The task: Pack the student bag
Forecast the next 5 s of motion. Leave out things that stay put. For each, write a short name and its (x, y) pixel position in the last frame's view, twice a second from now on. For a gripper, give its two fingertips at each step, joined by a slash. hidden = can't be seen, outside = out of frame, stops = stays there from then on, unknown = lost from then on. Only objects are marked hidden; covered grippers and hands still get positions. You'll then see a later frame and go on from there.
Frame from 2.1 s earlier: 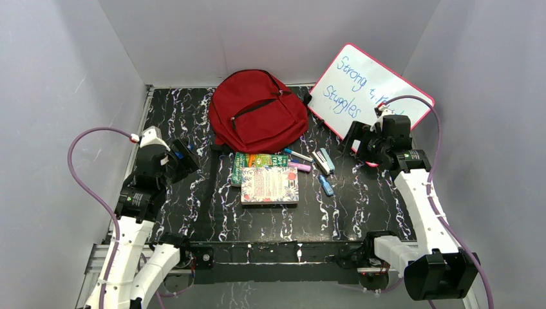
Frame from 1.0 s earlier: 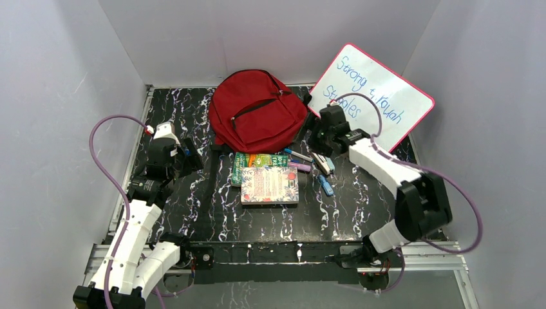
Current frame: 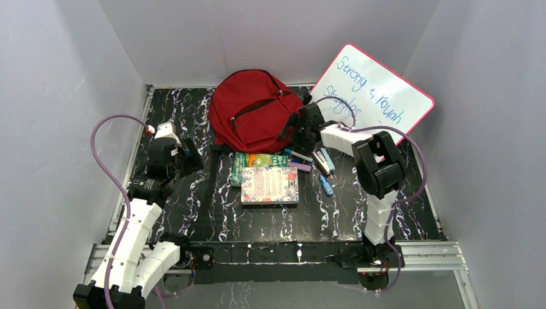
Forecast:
red backpack: (258, 112) (257, 112) (251, 105) (261, 100) (277, 108) (272, 110) (246, 128) (243, 159) (255, 168) (258, 170) (259, 171)
robot's left gripper: (182, 163)/(200, 157) (182, 163)/(200, 157) (183, 163)/(201, 155) (182, 161)/(199, 150) (200, 141)/(216, 131) (191, 137)/(206, 127) (158, 153)/(176, 140) (167, 164)/(184, 152) (190, 164)/(206, 153) (197, 157)/(210, 147) (208, 162)/(219, 153)
robot's right gripper: (279, 137)/(296, 148) (278, 135)/(288, 141) (280, 117)/(280, 117) (278, 85)/(278, 85) (294, 98)/(294, 98) (285, 81)/(285, 81) (230, 99)/(230, 99) (287, 163)/(288, 163) (302, 173)/(303, 173) (305, 178)/(306, 178) (304, 180)/(305, 180)

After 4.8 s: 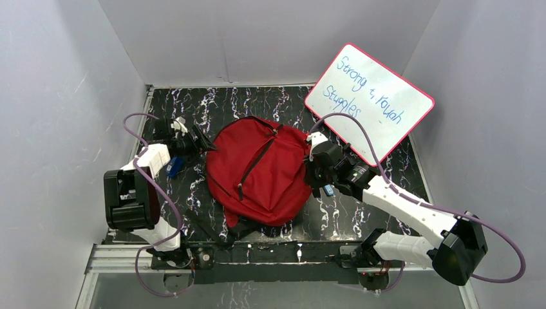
red backpack: (258, 171) (259, 171) (260, 172) (253, 142) (228, 89) (191, 81) (210, 98) (226, 113) (227, 118) (225, 121) (222, 123)
robot's left gripper: (205, 159)/(217, 149) (213, 163)/(221, 156) (220, 157)/(220, 156) (209, 107)/(209, 107) (189, 46)/(189, 46) (194, 56)/(194, 56) (207, 76)/(207, 76) (214, 95)/(214, 95) (216, 104)/(216, 104) (210, 111)/(210, 111) (208, 112)/(208, 112)
robot's right gripper: (305, 179)/(306, 179) (305, 181)/(306, 181) (304, 182)/(306, 182) (298, 166)/(301, 165) (273, 139)/(286, 134) (284, 160)/(302, 154) (287, 166)/(304, 161) (285, 155)/(305, 150) (288, 141)/(306, 140) (279, 122)/(292, 119) (266, 110)/(272, 105)

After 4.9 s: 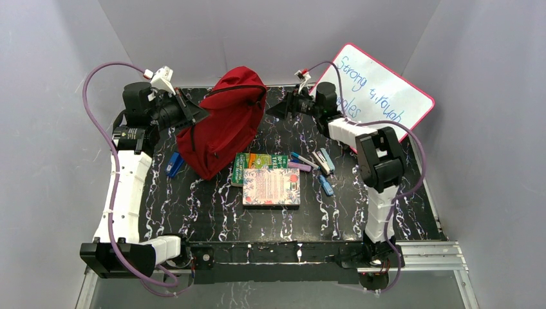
red backpack: (222, 123) (222, 123) (222, 123) (222, 124) (222, 124) (223, 127) (231, 123) (239, 119) (242, 114) (247, 112) (253, 113)
robot's left gripper: (208, 112)/(208, 112) (208, 112)/(208, 112) (209, 113)/(209, 113) (210, 115)/(210, 115) (210, 115)/(210, 115) (210, 119)/(210, 119) (210, 121)/(210, 121) (209, 122)/(209, 122) (204, 102)/(204, 102) (223, 98)/(223, 98) (230, 98)/(230, 98)
robot's right gripper: (267, 111)/(274, 106) (262, 110)/(267, 105) (256, 110)/(260, 105) (254, 112)/(257, 108) (257, 109)/(257, 109) (261, 116)/(261, 116) (265, 106)/(265, 106) (269, 107)/(270, 107) (277, 108)/(277, 108) (277, 89)/(277, 89) (267, 83)/(267, 83)

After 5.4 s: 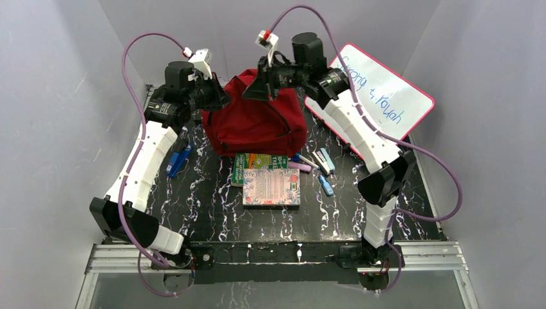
red backpack: (254, 117) (256, 120) (256, 122) (255, 124) (255, 124) (254, 125) (253, 125) (251, 126) stops
robot's left gripper: (231, 98)/(231, 98) (231, 102)/(231, 102) (228, 113)/(228, 113) (230, 114)/(230, 114) (230, 114)/(230, 114) (230, 115)/(230, 115) (230, 116)/(230, 116) (223, 113)/(234, 112) (206, 109)/(221, 108) (235, 114)/(247, 114) (243, 108)/(250, 109)
robot's right gripper: (241, 97)/(241, 96) (243, 117)/(250, 108) (288, 129)/(304, 111) (272, 133)/(288, 112) (265, 133)/(282, 111) (258, 137)/(277, 115) (269, 123)/(283, 110) (266, 118)/(266, 117) (257, 104)/(258, 103) (251, 112)/(251, 111) (249, 114)/(250, 114)

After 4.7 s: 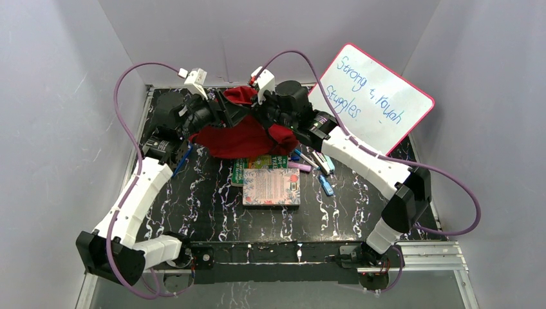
robot's left gripper: (237, 108)/(249, 109) (246, 108)/(248, 108) (244, 111)/(244, 111) (233, 112)/(233, 112) (231, 116)/(231, 116) (231, 109)/(231, 109) (228, 111)/(228, 111) (224, 112)/(224, 112) (228, 113)/(228, 113) stops
robot's right gripper: (249, 113)/(250, 112) (249, 114)/(250, 114) (254, 111)/(254, 111) (271, 108)/(272, 107) (279, 111)/(280, 111) (282, 109)/(283, 108) (285, 110)/(286, 109) (294, 113)/(308, 105) (266, 121)/(276, 94) (235, 138)/(241, 110) (248, 114)/(250, 109)

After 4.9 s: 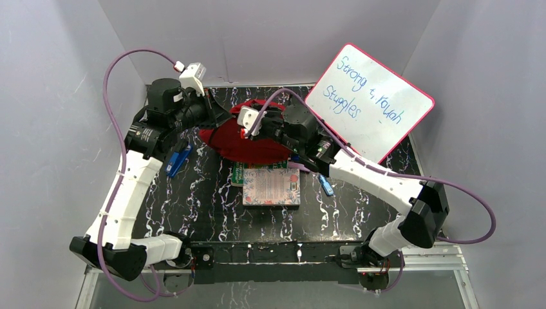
red backpack: (252, 134) (253, 134) (254, 132) (255, 128) (260, 124) (267, 122) (273, 122) (275, 123) (272, 128) (270, 131) (270, 133)
robot's left gripper: (230, 113)/(230, 113) (228, 117)/(228, 117) (224, 115)/(224, 115) (211, 124)/(211, 124) (213, 130)/(213, 130) (214, 131)/(214, 131) (206, 126)/(210, 119) (218, 112)/(236, 112) (245, 105)/(261, 114) (249, 103)/(256, 107) (255, 107)/(262, 111)
robot's right gripper: (246, 117)/(251, 104) (248, 114)/(248, 114) (249, 113)/(249, 113) (257, 105)/(258, 105) (277, 96)/(277, 96) (291, 92)/(291, 91) (293, 88)/(294, 88) (273, 98)/(274, 98) (267, 106)/(267, 105) (267, 108)/(267, 108) (267, 110)/(267, 110)

